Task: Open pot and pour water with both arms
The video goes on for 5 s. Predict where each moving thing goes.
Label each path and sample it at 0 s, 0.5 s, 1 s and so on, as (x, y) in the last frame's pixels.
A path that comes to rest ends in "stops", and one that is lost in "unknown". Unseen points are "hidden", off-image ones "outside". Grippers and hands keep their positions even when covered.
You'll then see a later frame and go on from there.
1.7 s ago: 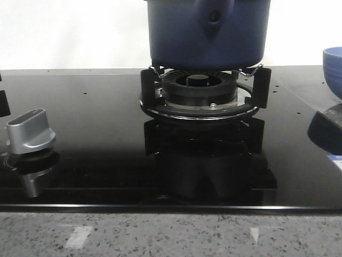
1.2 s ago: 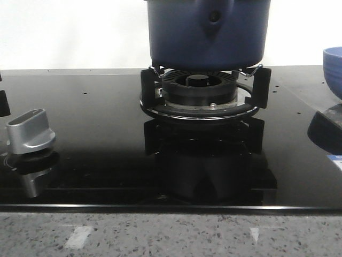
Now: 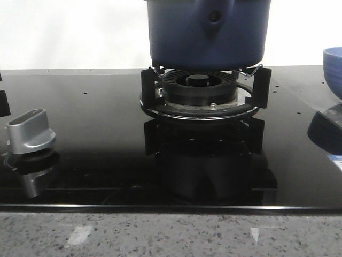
light blue bowl: (333, 72) (333, 72) (333, 72) (333, 72) (333, 72) (333, 72) (333, 71) (331, 60) (332, 24) hidden hidden

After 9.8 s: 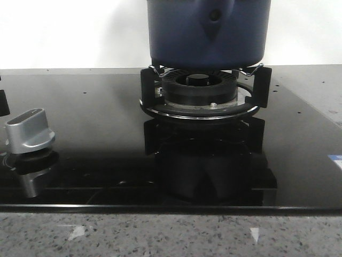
light blue bowl: hidden hidden hidden (330, 28) (330, 52) (331, 70) stops

